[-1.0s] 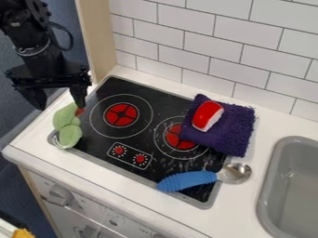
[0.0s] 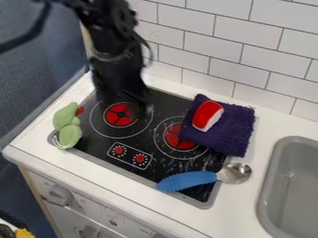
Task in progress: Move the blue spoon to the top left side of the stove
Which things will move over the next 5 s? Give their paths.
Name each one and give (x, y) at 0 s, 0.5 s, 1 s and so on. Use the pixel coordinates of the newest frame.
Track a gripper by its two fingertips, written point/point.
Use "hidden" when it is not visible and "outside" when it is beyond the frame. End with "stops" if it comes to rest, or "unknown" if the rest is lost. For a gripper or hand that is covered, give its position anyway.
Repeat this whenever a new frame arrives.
blue-handled spoon: (204, 178) (204, 178) (204, 178) (204, 178) (205, 176) (206, 174) (207, 172) (190, 146) (157, 93) (142, 80) (135, 87)
black robot gripper: (104, 107)/(142, 117) (162, 123)/(188, 148) (180, 142)/(199, 172) (195, 161)/(205, 192) (199, 166)/(207, 193) (202, 167)/(208, 190) (205, 168)/(210, 187) (190, 146)/(193, 163) (154, 93)/(157, 106) (138, 80)/(138, 91) (130, 85)/(129, 95)

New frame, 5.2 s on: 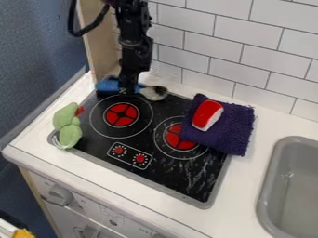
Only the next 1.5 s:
black robot gripper: (127, 86)/(126, 96) (130, 87)/(128, 98) (132, 85)/(130, 98) (128, 73)/(124, 84)

